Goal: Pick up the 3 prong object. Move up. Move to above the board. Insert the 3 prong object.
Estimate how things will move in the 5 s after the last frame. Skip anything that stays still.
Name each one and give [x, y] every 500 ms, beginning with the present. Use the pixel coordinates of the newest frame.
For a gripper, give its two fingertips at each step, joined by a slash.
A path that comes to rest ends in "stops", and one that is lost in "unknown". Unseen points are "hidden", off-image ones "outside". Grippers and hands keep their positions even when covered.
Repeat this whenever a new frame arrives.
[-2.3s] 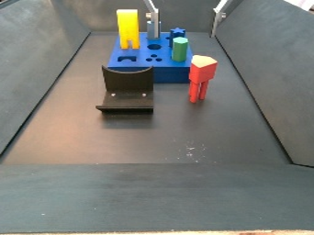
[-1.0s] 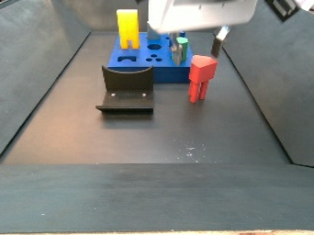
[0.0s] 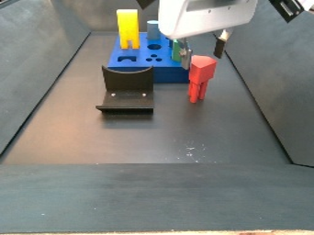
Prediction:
red three-prong object: [202, 77] [201, 78] [201, 79] [201, 80] [201, 72] [202, 50] [203, 25] [200, 8] hidden hidden hidden
gripper: [188, 68]/[215, 59] [186, 83]/[211, 73] [195, 82]/[206, 77] [193, 83]/[204, 78] [193, 74]/[205, 69] [194, 52]/[206, 48] [194, 21]/[207, 20] outside outside outside outside

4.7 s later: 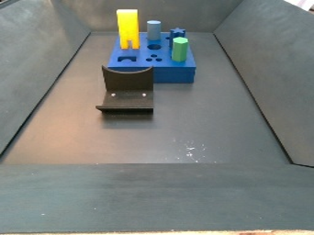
red three-prong object: hidden hidden hidden hidden [160, 1] [152, 6] [150, 16] [151, 30] [151, 36] [152, 37] [153, 40]
gripper: outside outside outside outside outside [140, 0]/outside [141, 13]/[157, 12] [143, 29]/[158, 28] [144, 37]/[158, 36] [146, 37]/[160, 37] [146, 42]/[160, 41]

